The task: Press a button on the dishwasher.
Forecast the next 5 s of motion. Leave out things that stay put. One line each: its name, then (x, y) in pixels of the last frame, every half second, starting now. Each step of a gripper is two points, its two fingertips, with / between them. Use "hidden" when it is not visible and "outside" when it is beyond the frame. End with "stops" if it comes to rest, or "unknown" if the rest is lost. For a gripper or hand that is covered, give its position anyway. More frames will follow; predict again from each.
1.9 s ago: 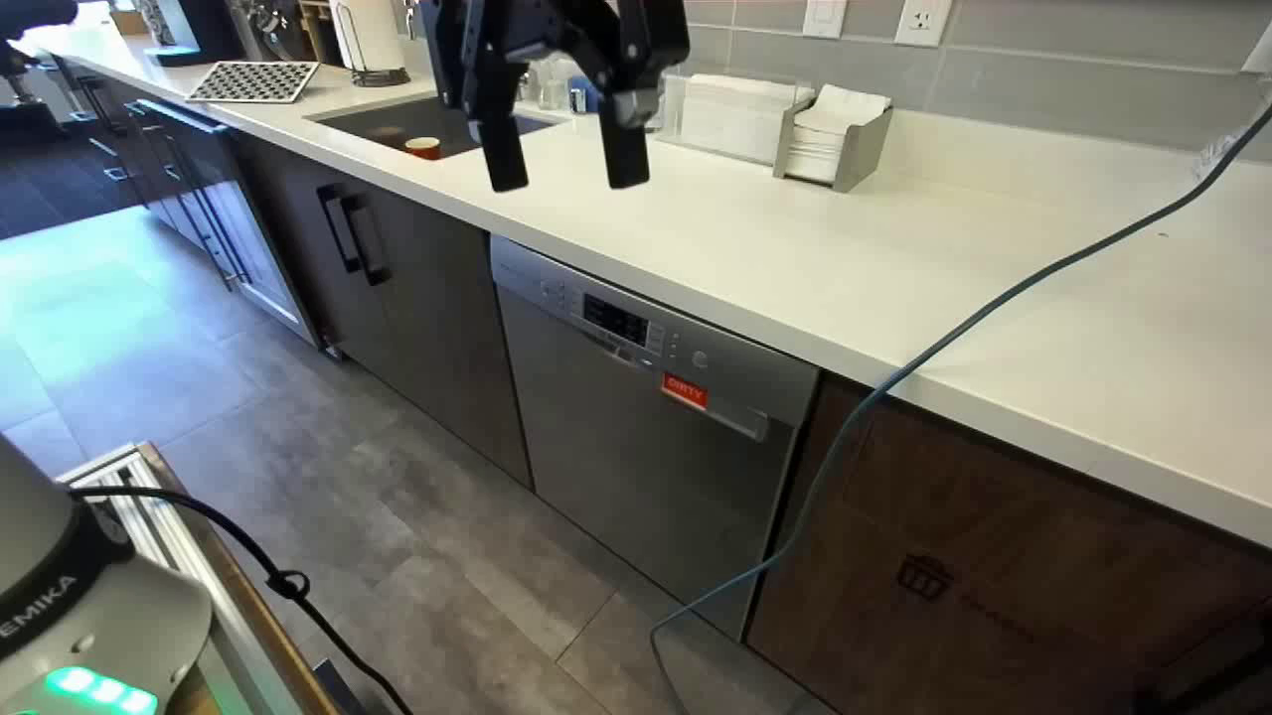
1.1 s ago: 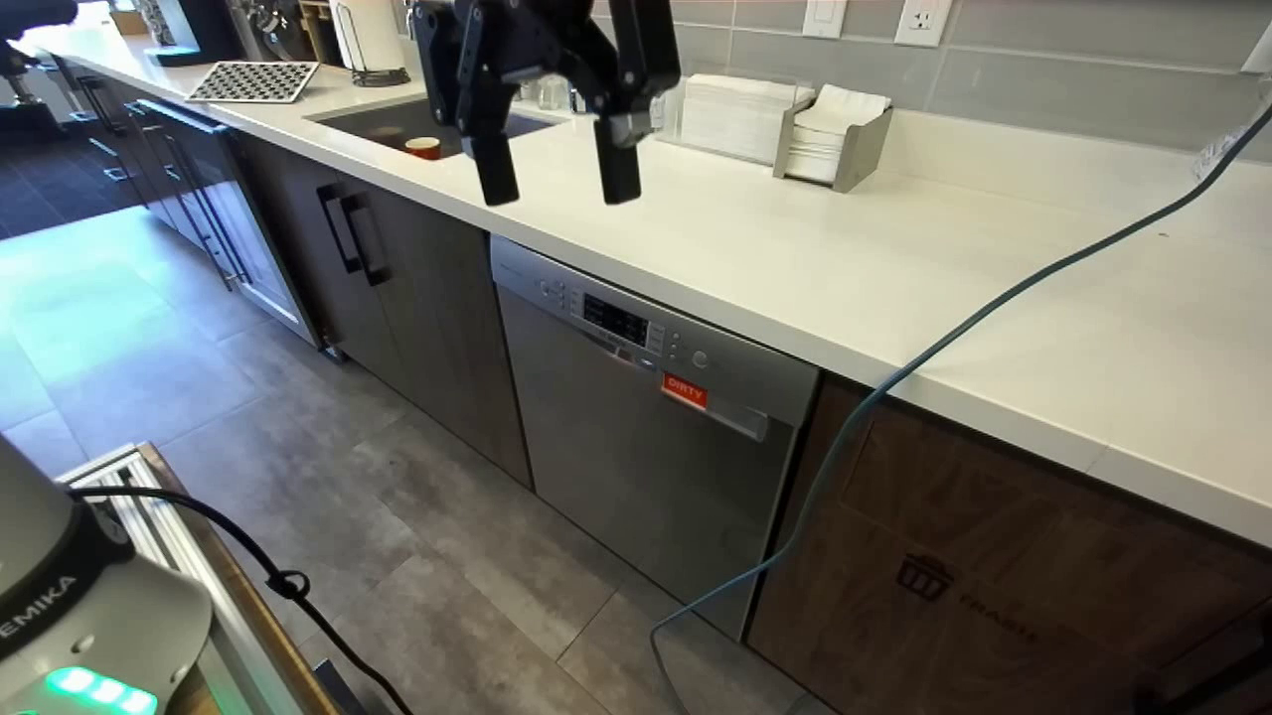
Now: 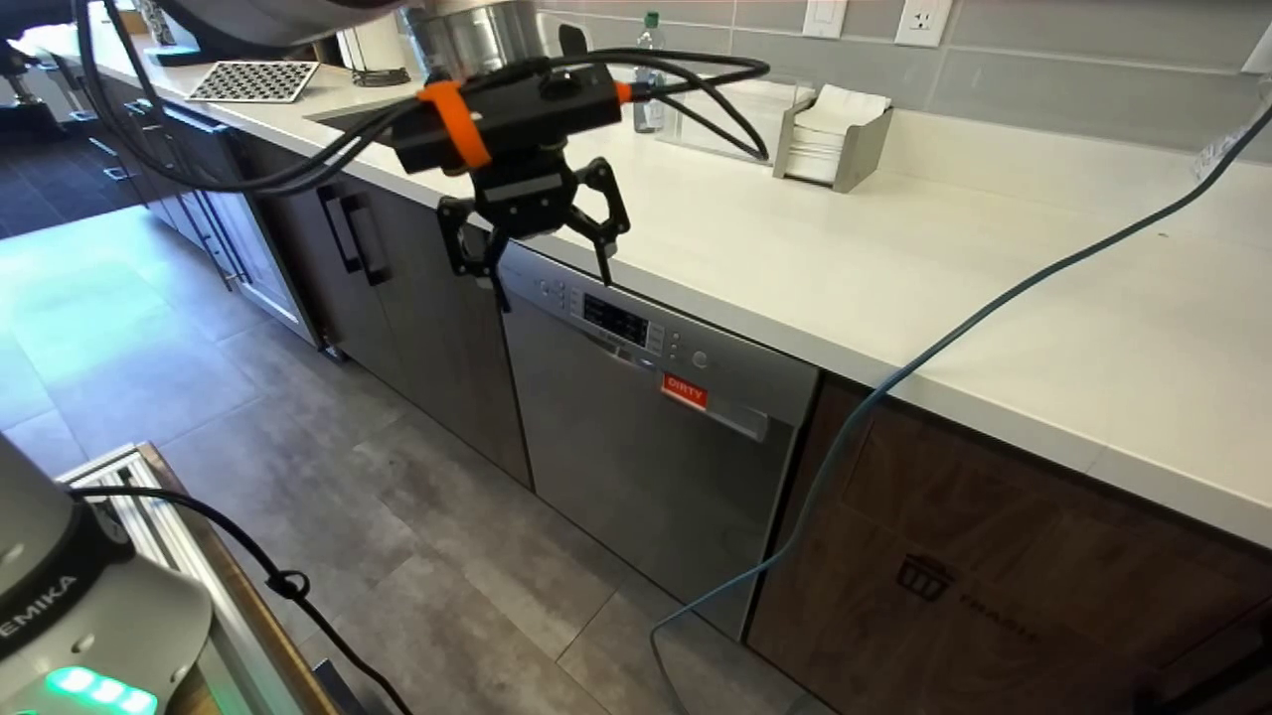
gripper: (607, 280)/(516, 306) (610, 293)/(524, 322) (603, 304)/(520, 332) (607, 307)/(538, 343) (595, 321)/(534, 363) (600, 335)/(558, 366) (594, 333)/(583, 340) (600, 343)/(600, 343) (623, 337)/(623, 337) (634, 358)/(634, 359) (651, 357)/(651, 357)

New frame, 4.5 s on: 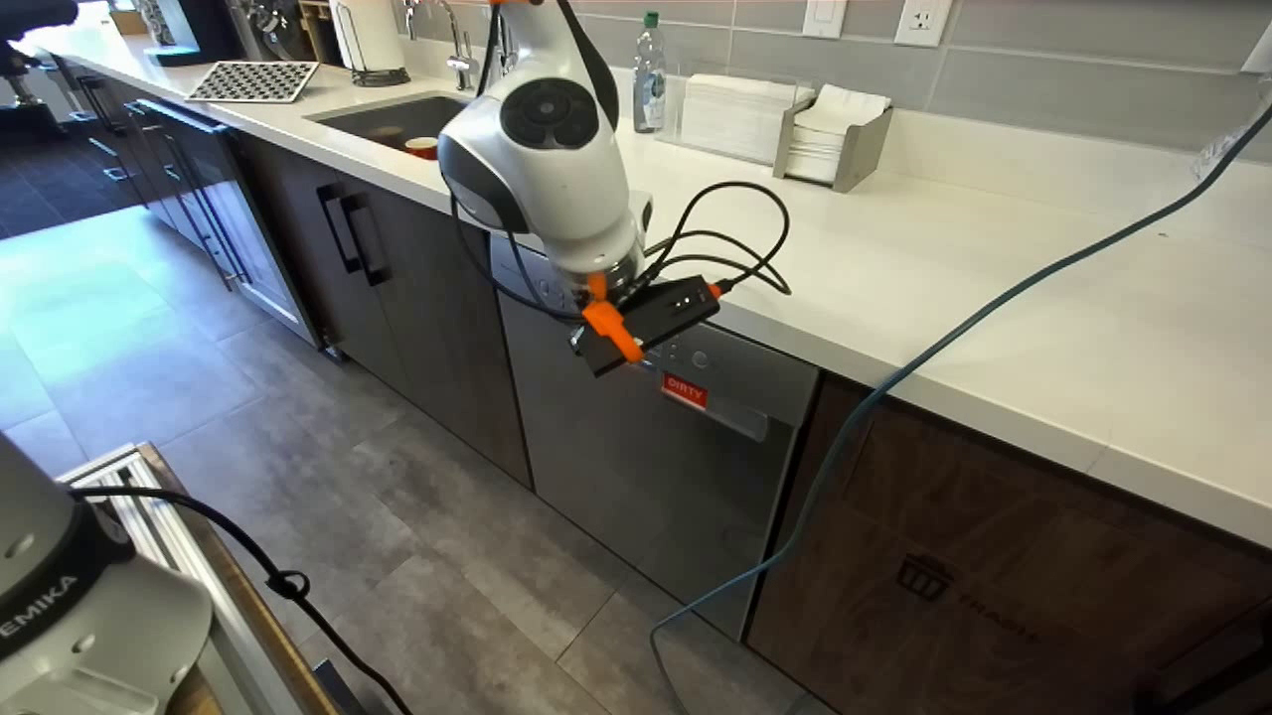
gripper: (634, 357)/(633, 357) (650, 357)/(649, 358) (667, 355)/(667, 355) (665, 366)/(665, 367) (670, 361)/(669, 361) (668, 365)/(668, 366) (672, 369)/(671, 369) (672, 369)/(671, 369) (668, 365)/(667, 365) (666, 357)/(666, 357) (668, 354)/(667, 354)

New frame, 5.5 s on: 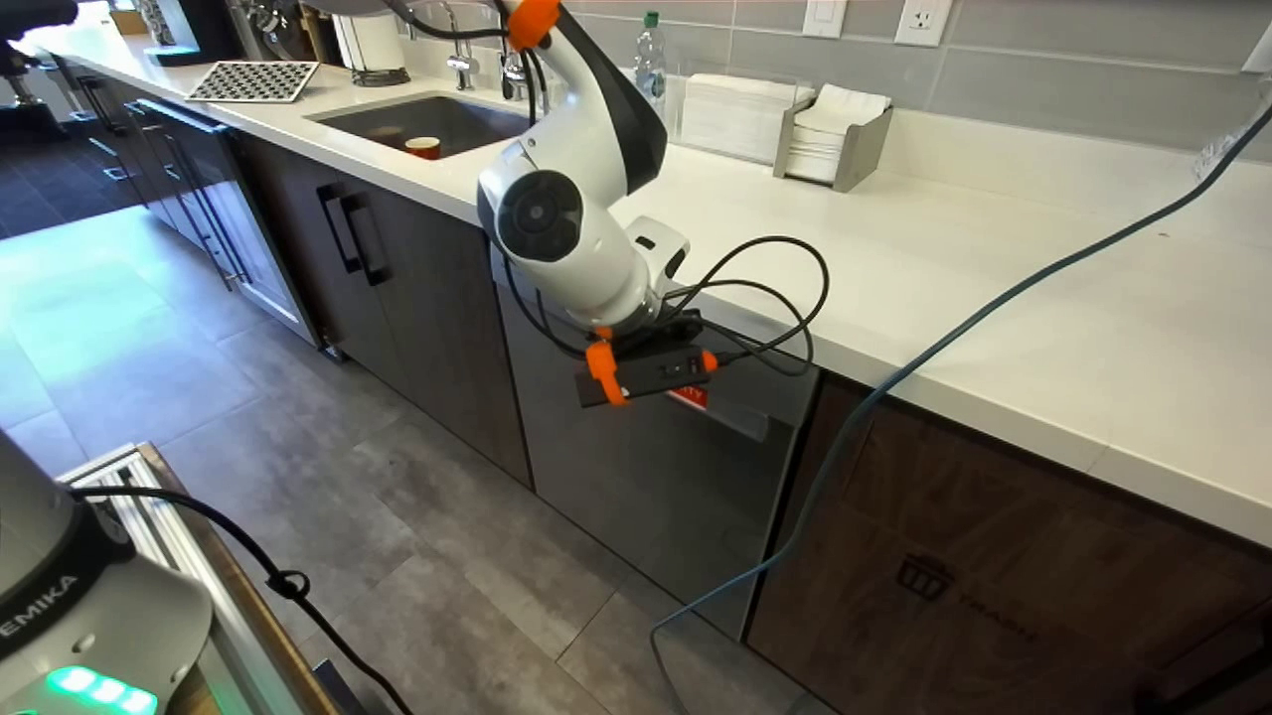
gripper: (670, 353)/(669, 353) (670, 353)/(670, 353) (671, 352)/(670, 352) (672, 355)/(671, 355) (674, 354)/(673, 354) (674, 354)/(673, 354) (674, 353)/(673, 353) (682, 346)/(681, 346) (693, 355)/(680, 358) (701, 352)/(654, 367) (684, 329)/(623, 360)

